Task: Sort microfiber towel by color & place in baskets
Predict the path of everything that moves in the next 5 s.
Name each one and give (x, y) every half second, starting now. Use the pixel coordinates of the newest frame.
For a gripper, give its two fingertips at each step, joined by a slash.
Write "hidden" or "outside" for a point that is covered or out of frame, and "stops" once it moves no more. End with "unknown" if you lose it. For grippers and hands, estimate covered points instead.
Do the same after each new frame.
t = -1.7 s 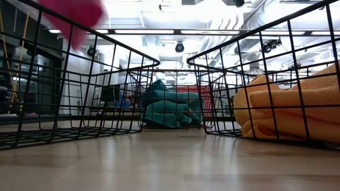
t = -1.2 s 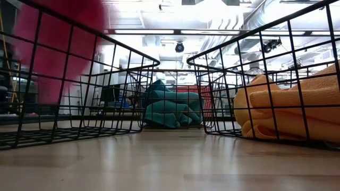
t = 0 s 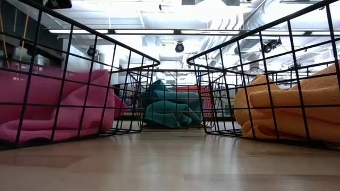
robot's left gripper: (42, 10)/outside (76, 17)/outside (93, 24)/(85, 7) (91, 22)/(83, 3) outside outside outside outside outside outside outside

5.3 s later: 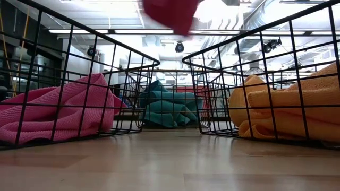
pink microfiber towel: (58, 111) (58, 115) (58, 118) (58, 118) (58, 118) (58, 118) (59, 118) (63, 118) stops
pink microfiber towel: (172, 6) (111, 40) (61, 68) (58, 75) (55, 81) (54, 82) (55, 83) (58, 84) stops

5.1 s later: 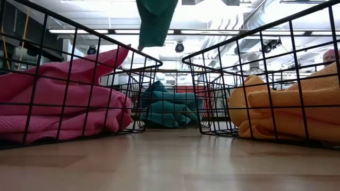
teal microfiber towel: (156, 17) (189, 70) (185, 86) (177, 98) stops
robot's left gripper: outside (184, 29)/(184, 29) (170, 60)/(171, 59) (149, 43)/(154, 38) outside (99, 3)/outside (81, 25)/(81, 25) (80, 32)/(80, 31) stops
robot's right gripper: outside outside outside outside outside outside outside outside outside/(278, 13) (258, 16)/(255, 31) (267, 31)/(264, 42)

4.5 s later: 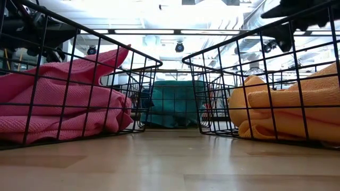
robot's left gripper: (80, 32)/(80, 32) (80, 31)/(80, 31) (80, 31)/(80, 31) (80, 31)/(80, 31) (81, 34)/(81, 34) (81, 35)/(81, 35) (87, 44)/(87, 44) (78, 41)/(78, 41) stops
robot's right gripper: (258, 16)/(255, 31) (267, 31)/(264, 42) (264, 47)/(261, 55) (263, 49)/(261, 56) (265, 41)/(262, 48) (265, 43)/(262, 51) stops

